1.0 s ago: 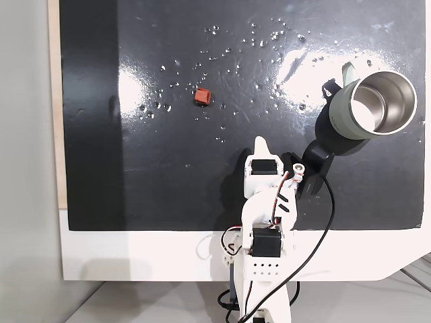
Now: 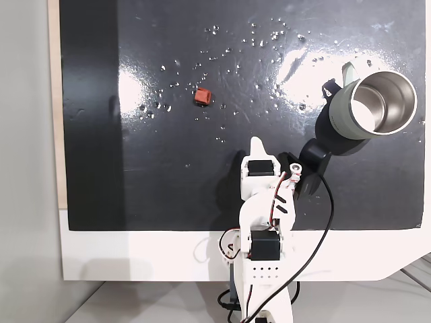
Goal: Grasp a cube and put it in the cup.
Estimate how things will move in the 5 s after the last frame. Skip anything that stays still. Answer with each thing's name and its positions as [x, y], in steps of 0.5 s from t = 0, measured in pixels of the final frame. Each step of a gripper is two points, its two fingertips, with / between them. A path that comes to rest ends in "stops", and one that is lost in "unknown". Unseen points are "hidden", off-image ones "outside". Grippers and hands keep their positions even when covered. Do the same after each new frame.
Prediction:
gripper: [258, 139]/[258, 139] [252, 123]/[252, 123] [238, 99]/[238, 99] [225, 87]/[225, 87] [205, 84]/[205, 84] [193, 92]/[193, 92] [197, 97]/[197, 97] [205, 95]/[212, 70] [207, 97]/[214, 72] [201, 105]/[205, 81] [203, 108]/[207, 87]

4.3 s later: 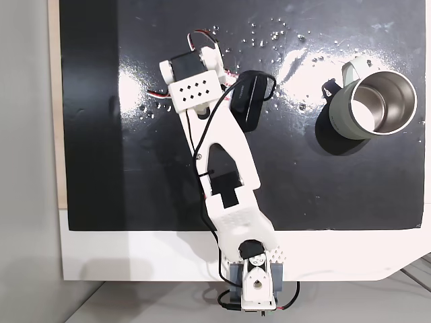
small red cube: hidden hidden hidden hidden hidden hidden hidden hidden hidden [377, 103] [369, 112]
gripper: [203, 100]/[208, 76] [203, 109]/[207, 87] [203, 109]/[205, 96] [206, 109]/[207, 101] [198, 89]/[199, 81] [195, 83]/[197, 73] [256, 73]/[260, 64] [340, 97]/[348, 90] [376, 109]/[384, 103] [379, 107]/[394, 95] [379, 108]/[400, 91]

